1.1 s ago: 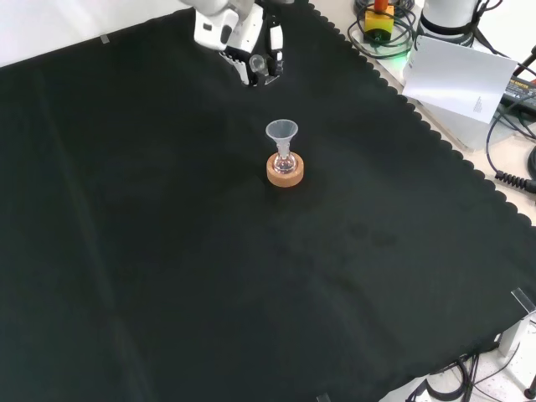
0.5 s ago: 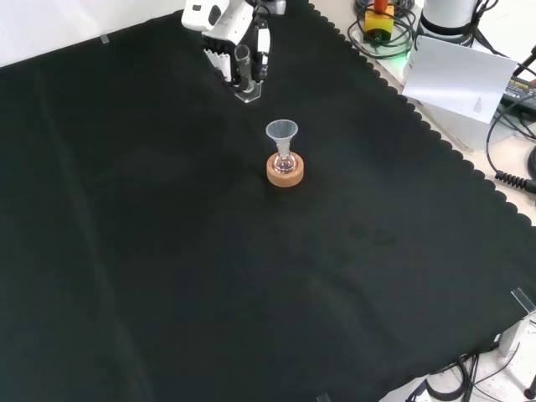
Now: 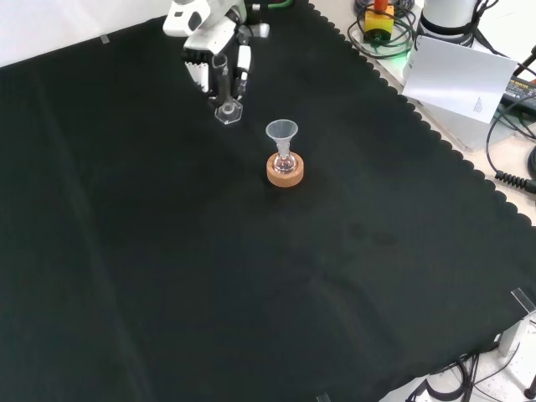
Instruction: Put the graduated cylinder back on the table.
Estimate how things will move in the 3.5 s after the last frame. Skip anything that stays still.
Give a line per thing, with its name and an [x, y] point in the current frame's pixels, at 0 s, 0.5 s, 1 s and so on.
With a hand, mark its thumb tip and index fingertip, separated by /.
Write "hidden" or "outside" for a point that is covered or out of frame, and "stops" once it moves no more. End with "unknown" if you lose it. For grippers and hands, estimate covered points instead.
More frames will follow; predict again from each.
clear graduated cylinder: [224, 90] [201, 108] [188, 122] [184, 131] stops
white five-fingered robot hand: [239, 95]/[216, 102] [214, 114]/[190, 119] [199, 128]/[177, 132] [194, 137]/[173, 141] [194, 138]/[170, 143] [194, 137]/[169, 144] [196, 135]/[166, 142] [197, 130]/[159, 139]

